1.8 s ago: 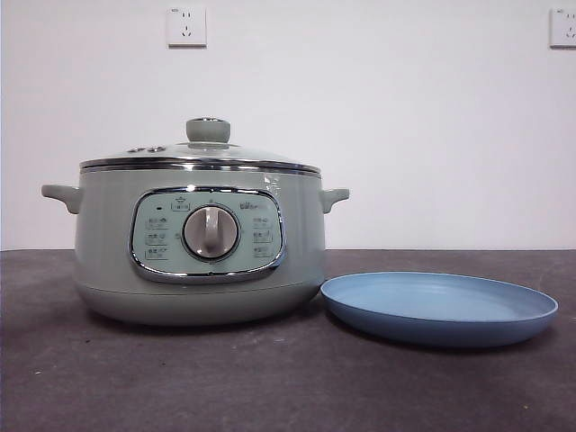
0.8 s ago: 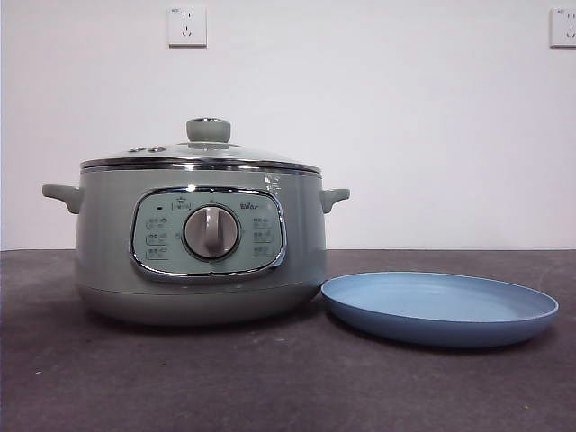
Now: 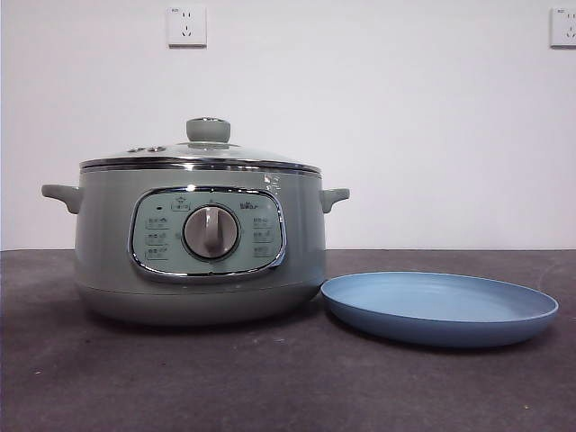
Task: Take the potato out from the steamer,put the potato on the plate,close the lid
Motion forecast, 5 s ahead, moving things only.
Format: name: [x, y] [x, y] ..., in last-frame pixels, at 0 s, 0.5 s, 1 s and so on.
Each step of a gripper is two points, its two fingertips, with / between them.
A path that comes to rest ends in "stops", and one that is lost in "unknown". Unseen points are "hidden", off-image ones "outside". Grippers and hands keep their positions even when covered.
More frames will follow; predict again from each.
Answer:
glass steamer lid with knob: [200, 151] [200, 151] [200, 151] [200, 151] [200, 151] [200, 151] [154, 84] [84, 18] hidden hidden hidden
left gripper: outside [28, 17]/[74, 0] [120, 62]/[170, 15] [176, 107]/[228, 84] [191, 143]/[243, 133] [199, 141]/[235, 137] outside outside outside outside outside
right gripper: outside outside outside outside outside outside [468, 0]/[514, 6] [374, 0]/[430, 35] [243, 40]/[313, 88] [184, 145]/[262, 173] [181, 212]/[252, 225]

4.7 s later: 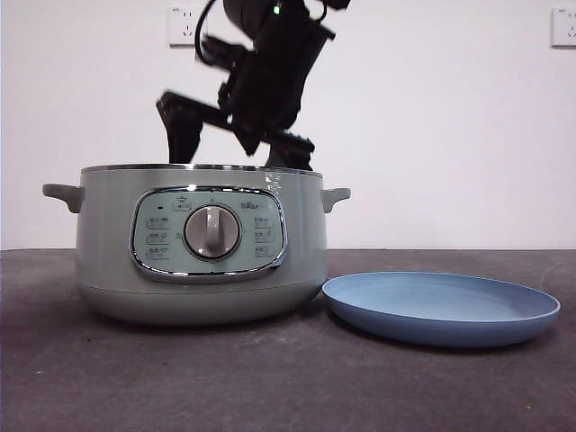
glass steamer lid with knob: hidden hidden hidden hidden hidden hidden hidden hidden [88, 4] [127, 33] [173, 98]
orange-brown potato: hidden hidden [222, 106] [340, 40] [418, 73] [434, 193] [432, 266] [430, 284] stops
right gripper: [178, 196]/[257, 214] [183, 222]/[248, 231] [186, 150]/[249, 162] [306, 36]/[372, 41] [379, 74]/[451, 70] [393, 196]/[466, 189] [391, 270]/[464, 264] [388, 288]/[462, 283] [383, 234]/[461, 239] [390, 150]/[472, 166] outside

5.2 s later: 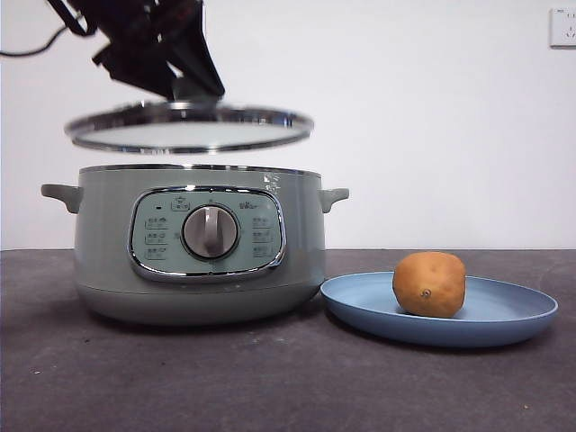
glass steamer lid with knob: [190, 121] [198, 144] [200, 148] stops
left gripper: [184, 100]/[222, 94] [196, 136]/[233, 131] [199, 139]/[235, 134] [198, 140]/[233, 135] [191, 132]/[228, 125] [162, 81]/[206, 64] outside outside outside outside outside

